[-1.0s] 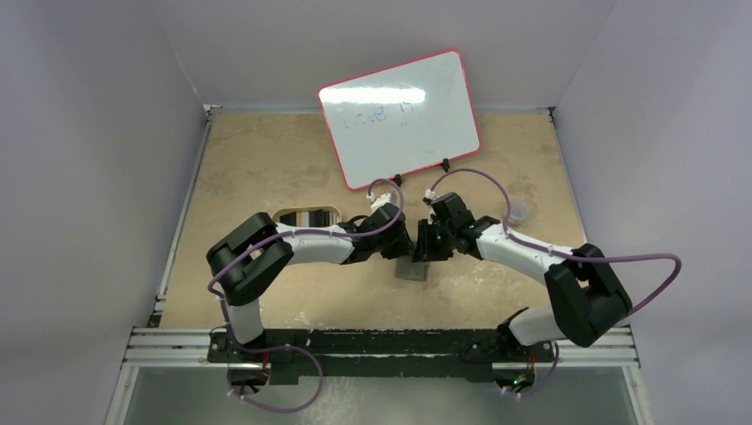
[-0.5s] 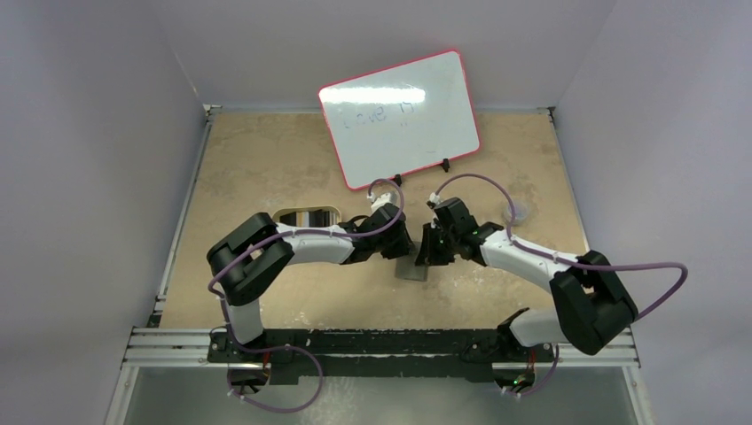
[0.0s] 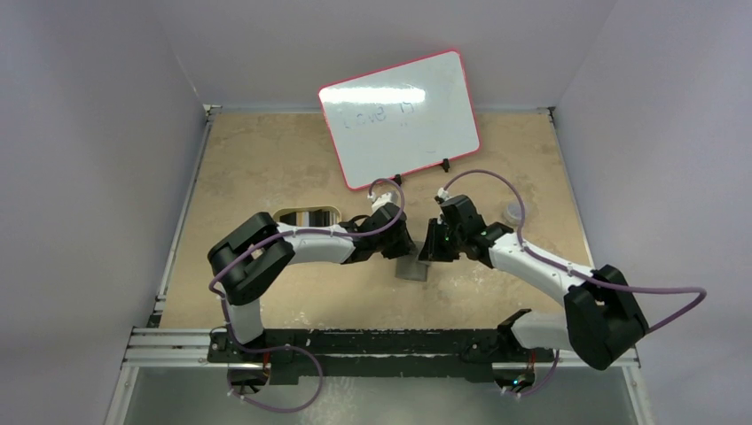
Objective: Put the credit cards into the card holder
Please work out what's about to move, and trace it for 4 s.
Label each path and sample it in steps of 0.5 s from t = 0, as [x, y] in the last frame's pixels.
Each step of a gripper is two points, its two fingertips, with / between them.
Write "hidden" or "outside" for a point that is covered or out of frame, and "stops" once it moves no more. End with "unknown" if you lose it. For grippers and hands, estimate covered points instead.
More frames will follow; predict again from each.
robot's left gripper: [411, 250]/[416, 249] [412, 250]/[416, 248] [412, 250]/[416, 248] [412, 250]/[416, 248] [412, 250]/[416, 248] [412, 250]/[416, 248] [384, 229]/[401, 224] [344, 172]/[367, 167] [321, 186]/[345, 180]
robot's right gripper: [420, 256]/[423, 257] [420, 257]/[422, 257] [419, 257]/[419, 257] [418, 257]/[418, 257] [418, 257]/[418, 257] [418, 259]/[418, 259] [417, 225]/[429, 225] [443, 177]/[474, 180] [449, 176]/[479, 182]

